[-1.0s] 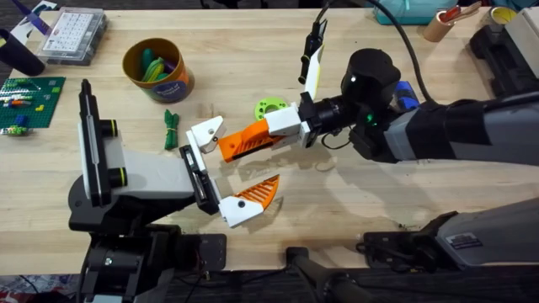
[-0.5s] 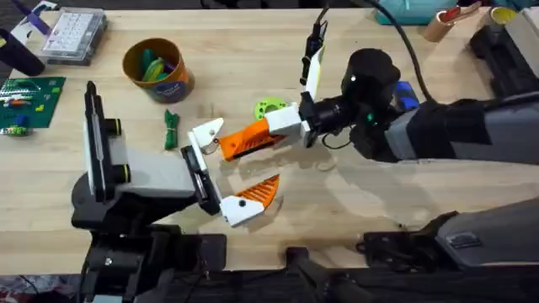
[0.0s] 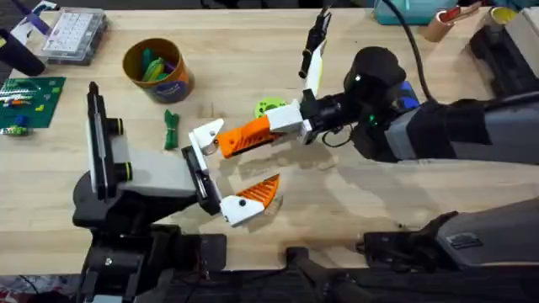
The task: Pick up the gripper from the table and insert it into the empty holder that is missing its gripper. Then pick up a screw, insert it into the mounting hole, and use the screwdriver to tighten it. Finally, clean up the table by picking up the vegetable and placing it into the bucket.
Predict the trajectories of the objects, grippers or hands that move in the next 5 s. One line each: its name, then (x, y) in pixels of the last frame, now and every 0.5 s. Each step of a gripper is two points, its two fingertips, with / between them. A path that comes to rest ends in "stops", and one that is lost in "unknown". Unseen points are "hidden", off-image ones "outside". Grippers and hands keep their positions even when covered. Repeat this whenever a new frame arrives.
orange gripper finger piece: (242, 141) (243, 141) (242, 138) (238, 136) (230, 134) (221, 133) (223, 134) (227, 136) stops
robot's left gripper: (256, 133)/(279, 176) (256, 134)/(279, 175) (255, 133)/(279, 175) (252, 130)/(277, 170) (248, 127)/(274, 164) (248, 127)/(274, 163) (249, 127)/(275, 164) (255, 132)/(278, 173) stops
robot's right gripper: (245, 137)/(245, 137) (245, 138)/(245, 138) (244, 134)/(244, 134) (238, 132)/(238, 132) (219, 128)/(219, 128) (219, 128)/(219, 128) (218, 125)/(224, 136) (238, 99)/(240, 114) (257, 121)/(259, 142) (248, 123)/(252, 146) (245, 125)/(246, 130)

